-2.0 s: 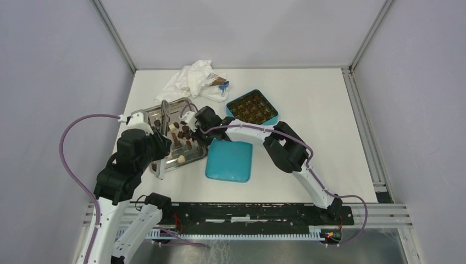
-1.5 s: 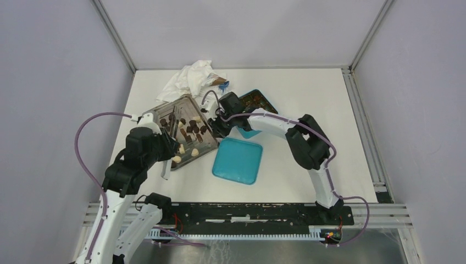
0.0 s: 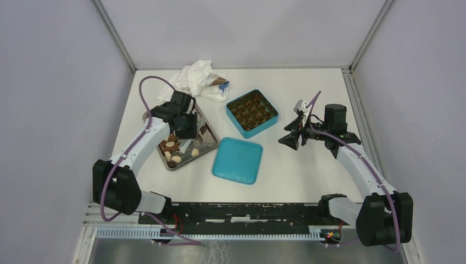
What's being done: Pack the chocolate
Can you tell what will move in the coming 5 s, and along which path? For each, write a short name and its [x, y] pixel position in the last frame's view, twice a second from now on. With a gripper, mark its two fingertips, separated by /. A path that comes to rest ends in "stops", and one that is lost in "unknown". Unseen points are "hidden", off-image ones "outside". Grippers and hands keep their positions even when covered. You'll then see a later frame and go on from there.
metal tongs: [192, 134] [192, 135] [193, 136] [193, 137] [191, 136] [198, 128] [229, 114] [239, 109] [240, 111] [239, 111] [235, 113]
robot's left gripper: [191, 139]/[197, 138] [190, 140]/[197, 140] [190, 142]/[197, 142] [191, 143]/[197, 143] [189, 141]/[195, 141] [199, 131]/[205, 131] [229, 120]/[235, 120] [238, 112]/[243, 113] [237, 114]/[242, 115] stops

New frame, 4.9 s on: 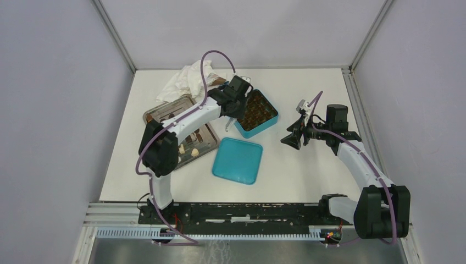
metal tongs: [237, 112] [214, 125] [186, 132] stops
robot's left gripper: [236, 115]/[242, 116] [212, 128]/[219, 129] [185, 135]/[192, 135] [183, 138]/[190, 138] stops

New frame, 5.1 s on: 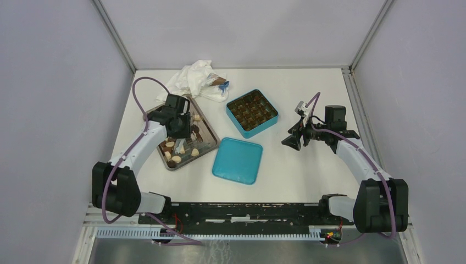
teal box with compartments: [252, 113] [252, 113] [252, 113] [252, 113] [252, 113] [253, 114] [261, 117] [270, 115] [277, 115] [280, 123] [280, 128]
metal tongs: [185, 133] [186, 133] [189, 133] [191, 133] [191, 133] [191, 133] [192, 133] [193, 133] [194, 132] [201, 132] [218, 131]
robot's left gripper: [181, 137]/[188, 136] [184, 135]/[192, 135] [190, 137]/[197, 137] [190, 136]/[197, 136] [190, 136]/[197, 136] [190, 136]/[197, 136] [190, 136]/[197, 136] [191, 136]/[198, 136] [192, 135]/[199, 135] [199, 134]/[205, 135] [222, 141]/[227, 143]
robot's right gripper: [282, 141]/[288, 131] [282, 141]/[288, 131] [278, 128]/[286, 109] [262, 99]/[269, 90] [262, 99]/[269, 92] [264, 100]/[266, 98] [269, 100]/[269, 100] [280, 92]/[280, 92] [290, 95]/[290, 95] [293, 111]/[293, 111] [291, 112]/[297, 108]

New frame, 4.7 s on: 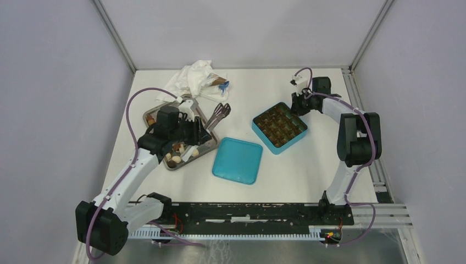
metal tongs: [206, 133] [226, 131] [246, 129] [250, 128] [252, 128] [252, 128] [247, 127] [221, 124] [204, 122] [186, 121] [180, 120]
robot's left gripper: [206, 136]/[211, 137] [228, 139]/[234, 141] [243, 132]/[250, 134] [247, 131]/[254, 134] [249, 131]/[255, 134] [248, 130]/[255, 133] [246, 130]/[254, 132] [204, 127]/[212, 128] [183, 133]/[192, 133] [181, 129]/[189, 128] [182, 128]/[188, 127]
robot's right gripper: [290, 112]/[291, 111] [300, 105]/[309, 99] [295, 130]/[303, 121] [295, 129]/[303, 121] [295, 129]/[303, 122] [295, 130]/[303, 122] [295, 130]/[303, 122] stops

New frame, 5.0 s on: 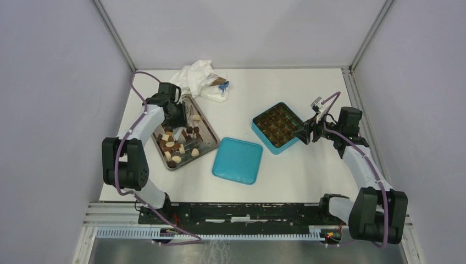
metal tongs: [181, 120] [182, 122] [183, 126] [182, 120] [183, 123] [185, 126] [187, 126] [184, 122] [184, 124] [188, 127] [188, 127]

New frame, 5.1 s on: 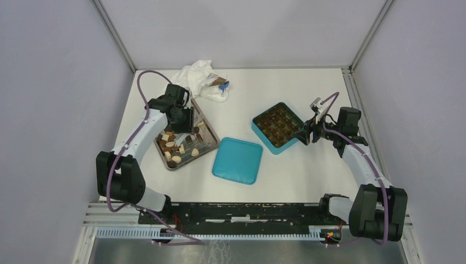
metal tongs: [188, 127] [184, 135] [185, 138] [186, 141] [187, 141] [187, 141] [186, 138] [195, 132] [221, 136] [223, 139] [224, 140]
robot's left gripper: [187, 134]/[194, 134] [182, 139]/[189, 139] [182, 144]/[189, 144] [183, 145]/[190, 145] [183, 147]/[190, 147] [184, 145]/[191, 145] [182, 142]/[189, 142] [194, 136]/[200, 136] [220, 140]/[226, 141] [223, 144]/[228, 145] [224, 145]/[229, 146]
robot's right gripper: [293, 133]/[300, 126] [292, 134]/[300, 126] [292, 134]/[300, 126] [292, 134]/[300, 126] [292, 134]/[300, 126] [292, 134]/[299, 126] [292, 134]/[299, 126] [293, 134]/[300, 126] [298, 121]/[309, 111] [291, 114]/[298, 107] [289, 113]/[291, 112]

